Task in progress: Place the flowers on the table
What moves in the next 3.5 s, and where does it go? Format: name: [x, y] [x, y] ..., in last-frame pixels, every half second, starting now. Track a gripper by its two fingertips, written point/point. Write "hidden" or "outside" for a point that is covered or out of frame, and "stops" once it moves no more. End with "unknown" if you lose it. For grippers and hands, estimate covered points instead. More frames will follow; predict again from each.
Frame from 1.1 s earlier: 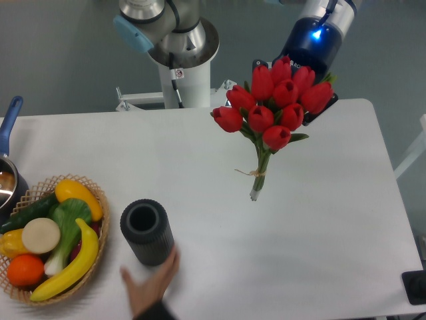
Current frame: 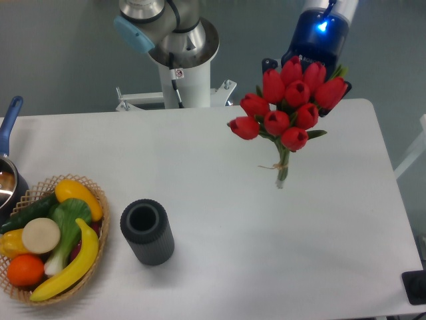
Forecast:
red tulip bouquet: [288, 113] [295, 125] [288, 151] [285, 165] [283, 181] [282, 192] [282, 200] [282, 204]
gripper: [296, 139]/[273, 131] [314, 140]/[290, 136] [308, 151]/[288, 148] [303, 157]/[285, 154] [297, 171]/[280, 167] [292, 183]/[275, 179] [315, 187]/[279, 178] [354, 181]/[314, 170]

